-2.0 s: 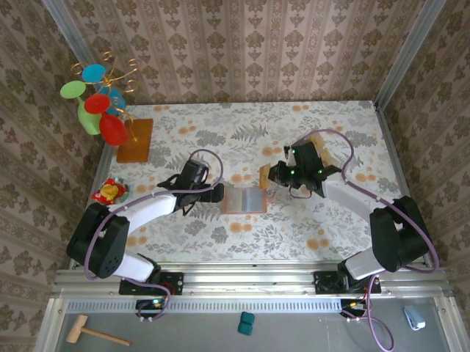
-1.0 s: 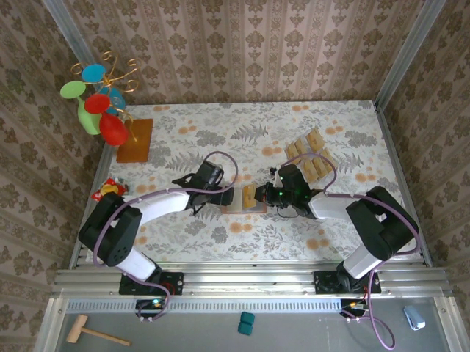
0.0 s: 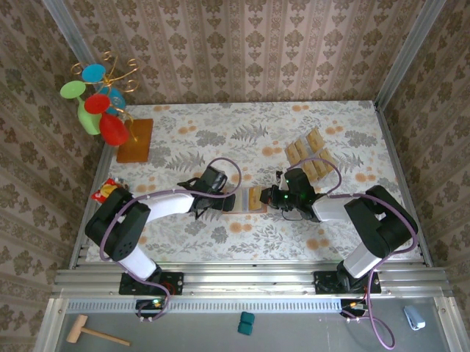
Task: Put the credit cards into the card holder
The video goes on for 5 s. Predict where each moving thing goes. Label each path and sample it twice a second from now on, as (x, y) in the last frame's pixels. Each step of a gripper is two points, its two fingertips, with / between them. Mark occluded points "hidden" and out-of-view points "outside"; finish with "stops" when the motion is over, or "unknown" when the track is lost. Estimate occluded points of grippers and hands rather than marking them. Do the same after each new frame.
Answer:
gold credit card: (256, 199) (250, 194) (248, 193) (247, 194) (247, 197) (247, 198) stops
robot's right gripper: (259, 197)/(260, 197) (255, 193)/(256, 193) (253, 192)/(253, 192) (252, 193)/(252, 193) (252, 196)/(252, 196) (253, 197)/(253, 197) (252, 198)/(252, 198) stops

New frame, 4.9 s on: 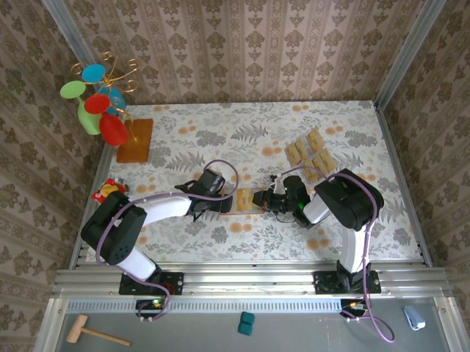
robot's left gripper: (202, 196)/(225, 201) (202, 196)/(225, 201) (201, 197)/(225, 202) (201, 197)/(225, 202) (201, 197)/(225, 202) (201, 197)/(225, 202) (197, 196)/(221, 199) (193, 197)/(217, 200) (192, 201)/(216, 205) stops
robot's right gripper: (250, 199)/(250, 199) (249, 199)/(249, 200) (250, 199)/(251, 199) (250, 199)/(250, 199) (247, 199)/(248, 199) (243, 195)/(249, 198) (244, 195)/(256, 198) (254, 192)/(259, 193) (259, 199)/(260, 199) (253, 200)/(253, 200) (249, 201)/(249, 201)

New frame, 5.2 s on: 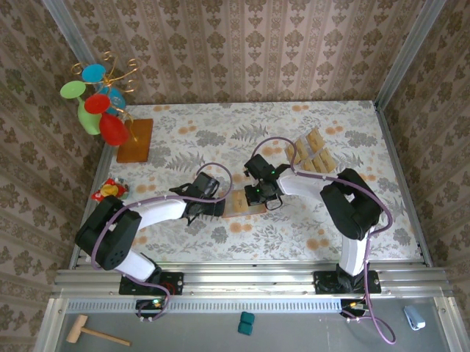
robot's left gripper: (194, 201)/(218, 205) (193, 201)/(217, 205) (193, 200)/(217, 205) (193, 200)/(217, 204) (193, 200)/(217, 204) (187, 194)/(212, 197) (194, 195)/(219, 200) (206, 193)/(230, 199) (210, 193)/(234, 200) (213, 194)/(237, 202) (219, 195)/(243, 204)
robot's right gripper: (251, 200)/(252, 200) (251, 195)/(252, 194) (248, 197)/(248, 197) (242, 199)/(243, 199) (237, 200)/(237, 200) (239, 196)/(239, 196) (247, 189)/(256, 188) (249, 190)/(253, 190) (251, 196)/(254, 196) (247, 197)/(250, 197) (247, 197)/(250, 197)

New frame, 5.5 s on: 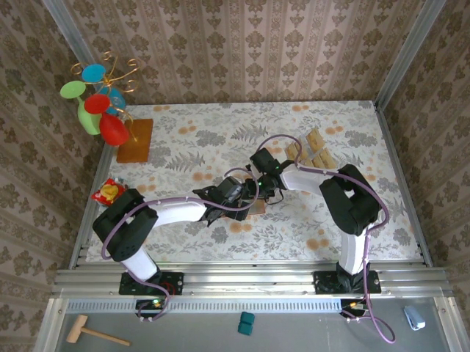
robot's left gripper: (219, 198)/(242, 207) (219, 199)/(242, 208) (219, 199)/(242, 208) (216, 191)/(240, 199) (193, 191)/(218, 195) (187, 193)/(213, 195) (188, 196)/(213, 199) (193, 199)/(218, 202) (198, 195)/(222, 198) stops
robot's right gripper: (244, 196)/(251, 196) (247, 194)/(257, 194) (246, 195)/(255, 196) (243, 195)/(252, 196) (225, 196)/(234, 196) (218, 202)/(227, 203) (220, 196)/(230, 196) (258, 159)/(269, 161) (287, 148)/(297, 147) (292, 150)/(300, 148) (292, 155)/(300, 153)

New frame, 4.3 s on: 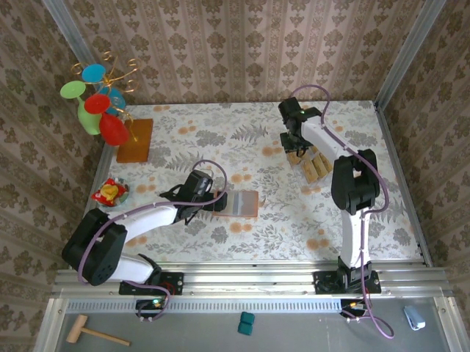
gold credit card: (292, 154) (292, 154) (292, 154) (291, 153) (290, 150) (286, 154) (281, 160) (278, 165) (275, 168) (266, 176) (257, 183)
robot's left gripper: (197, 194)/(222, 197) (197, 194)/(221, 197) (197, 193)/(221, 197) (197, 194)/(221, 197) (196, 194)/(220, 198) (196, 193)/(220, 197) (204, 195)/(227, 199) (210, 203)/(234, 207) (214, 209)/(238, 214) (216, 207)/(240, 213) (199, 198)/(224, 201)
robot's right gripper: (291, 149)/(299, 147) (293, 154)/(300, 152) (292, 155)/(298, 154) (293, 152)/(295, 151) (292, 151)/(292, 151) (288, 135)/(289, 135) (280, 161)/(281, 161) (283, 164)/(283, 164) (283, 163)/(284, 163) (283, 166)/(284, 166) (269, 182)/(269, 182)

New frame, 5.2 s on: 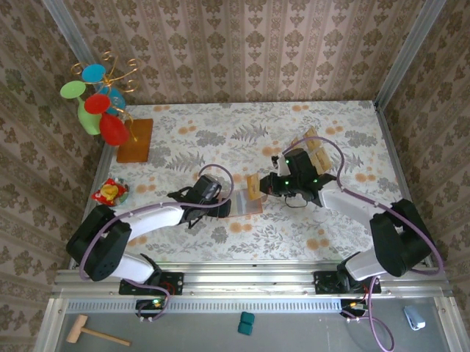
gold credit card: (253, 186) (248, 196) (247, 199) (249, 200) (247, 198) (243, 194) (242, 195) (242, 196) (242, 199) stops
robot's right gripper: (259, 186)/(259, 186) (251, 195)/(251, 196) (251, 199)/(252, 199) (253, 200)/(253, 200) (252, 197)/(252, 197) (248, 194)/(249, 194) (248, 195)/(248, 195) (247, 195)/(247, 195) (247, 198)/(247, 199) (247, 202)/(248, 202) (247, 202)/(247, 202)

